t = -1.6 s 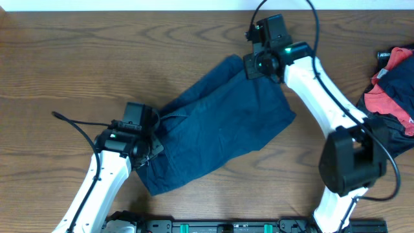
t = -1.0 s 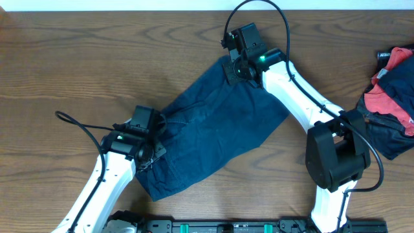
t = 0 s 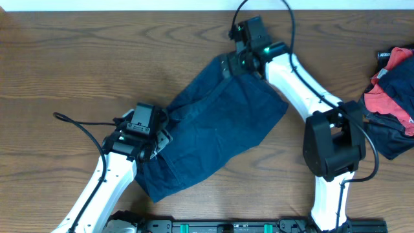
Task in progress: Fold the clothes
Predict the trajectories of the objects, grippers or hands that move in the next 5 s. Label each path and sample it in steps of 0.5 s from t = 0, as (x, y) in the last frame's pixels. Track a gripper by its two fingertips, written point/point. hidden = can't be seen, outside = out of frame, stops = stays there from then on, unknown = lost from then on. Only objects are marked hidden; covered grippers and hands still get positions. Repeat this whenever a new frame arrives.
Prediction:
navy blue shorts: (210, 130) (208, 130) (207, 130) (207, 131) (206, 131) (206, 131) (226, 124) (246, 117) (252, 115) stops
robot's left gripper: (143, 149)/(163, 134) (138, 136)/(157, 122) (146, 132)/(153, 126) (137, 110)/(141, 107) (129, 124)/(143, 115) (123, 122)/(140, 110) (123, 125)/(140, 112) (122, 128)/(144, 113) (154, 137)/(175, 122) (178, 136)/(191, 127) (188, 125)/(188, 124)
robot's right gripper: (224, 63)/(251, 56) (236, 37)/(267, 30) (243, 43)/(274, 36) (247, 46)/(273, 40) (239, 88)/(239, 88) (237, 109)/(237, 109) (264, 99)/(264, 99) (294, 99)/(295, 100) (293, 64)/(308, 66) (294, 52)/(310, 53) (292, 56)/(306, 56)

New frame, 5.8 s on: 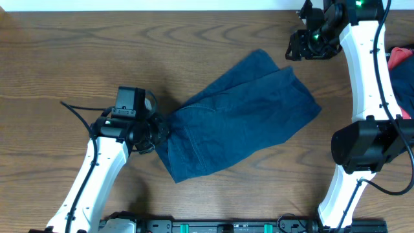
navy blue shorts: (237, 118) (237, 118) (237, 118) (237, 118) (237, 118) (237, 118) (237, 118) (235, 115) (232, 108) (190, 87) (192, 92)
robot's left gripper: (168, 134)/(169, 134) (167, 139)/(167, 139) (155, 146)/(178, 128) (155, 148)/(178, 129) (155, 150)/(178, 131) (154, 151)/(178, 134) (166, 159)/(186, 143) (178, 156)/(189, 145) (170, 127)/(171, 127) (148, 120)/(148, 120) (159, 137)/(159, 136)
robot's right gripper: (288, 56)/(305, 56) (286, 63)/(289, 63) (261, 99)/(261, 99) (257, 102)/(257, 102) (249, 68)/(250, 68) (250, 53)/(253, 52) (258, 49)/(259, 49) (248, 58)/(249, 57) (247, 63)/(248, 63) (245, 65)/(246, 65) (239, 66)/(239, 66)

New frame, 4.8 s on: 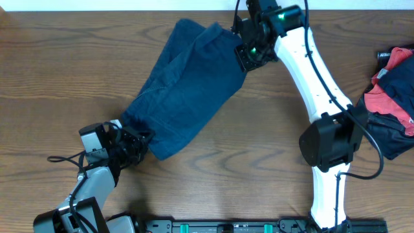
navy blue shorts: (186, 88) (201, 98) (234, 129) (234, 119) (233, 114) (233, 112) (236, 104) (239, 97) (241, 90) (245, 86) (254, 85)
robot's left gripper: (153, 133)/(153, 133) (175, 153)/(176, 153) (183, 168)/(184, 167) (173, 148)/(174, 148) (172, 148)/(173, 147) (172, 144)/(172, 144) (156, 117)/(156, 117) (176, 109)/(176, 108) (198, 80)/(199, 80) (219, 70)/(219, 69) (243, 58)/(243, 58)
robot's right gripper: (242, 65)/(243, 65) (239, 71)/(239, 71) (237, 66)/(237, 66) (257, 69)/(257, 69) (290, 77)/(290, 77) (283, 87)/(283, 87) (280, 92)/(280, 92) (278, 93)/(278, 93) (275, 95)/(275, 95) stops

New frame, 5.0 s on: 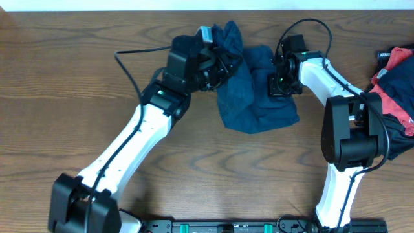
navy blue shorts: (254, 85) (256, 90) (256, 89) (256, 89) (259, 91) (262, 93) (264, 94) stops
robot's left gripper: (243, 58)/(243, 58) (257, 69)/(257, 68) (263, 67)/(264, 67) (265, 68)/(265, 67) (266, 70)/(266, 70) (268, 72)/(269, 72) (273, 88)/(281, 85) (284, 82)/(307, 74) (237, 79)/(256, 63) (202, 107)/(223, 93) (187, 106)/(207, 93)
robot's right gripper: (274, 95)/(274, 95) (274, 96)/(274, 96) (274, 97)/(274, 97) (275, 99)/(275, 99) (280, 96)/(285, 96) (295, 60)/(301, 60) (313, 42)/(319, 42) (314, 48)/(319, 48) (313, 49)/(320, 49) (299, 70)/(318, 70) (288, 96)/(309, 100)

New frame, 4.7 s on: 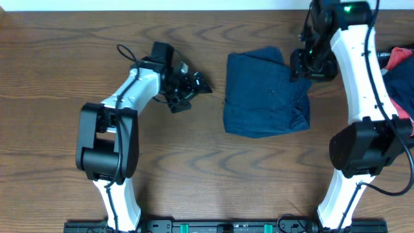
navy blue shorts: (266, 95) (266, 95) (266, 95) (262, 94) (250, 93) (241, 93) (243, 93) (246, 93) (241, 92) (263, 83) (305, 68)
robot's left gripper: (190, 105)/(211, 91) (186, 108)/(207, 95) (185, 114)/(206, 102) (185, 115)/(206, 103) (185, 115)/(206, 103) (188, 104)/(209, 94) (209, 106)/(212, 105) (218, 105)/(219, 105) (219, 106)/(220, 105) (217, 106)/(239, 100) (222, 109)/(244, 102)
robot's right gripper: (290, 81)/(312, 83) (289, 101)/(311, 107) (290, 103)/(313, 111) (279, 95)/(298, 104) (265, 90)/(278, 106) (259, 89)/(272, 105) (259, 91)/(271, 106) (261, 96)/(270, 107) (249, 98)/(250, 98) (263, 100)/(263, 100) (301, 68)/(302, 69)

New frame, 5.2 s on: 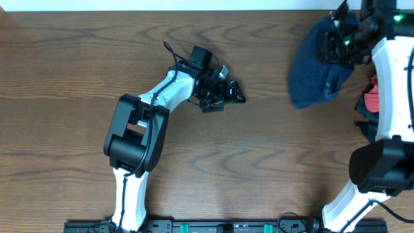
navy blue shorts: (322, 62) (320, 61) (328, 59) (370, 52) (402, 61) (409, 66) (404, 56) (404, 63) hidden (400, 84) (398, 89)
robot's left gripper: (222, 109)/(244, 102) (216, 107)/(237, 98) (171, 93)/(199, 85) (166, 91)/(195, 83) (165, 96)/(194, 88) (168, 97)/(196, 89) (177, 98)/(206, 92) (185, 100)/(213, 96) (188, 101)/(217, 98) stops
robot's right gripper: (320, 55)/(321, 55) (323, 54)/(324, 54) (324, 52)/(324, 53) (365, 33)/(366, 33) outside outside outside outside outside outside outside

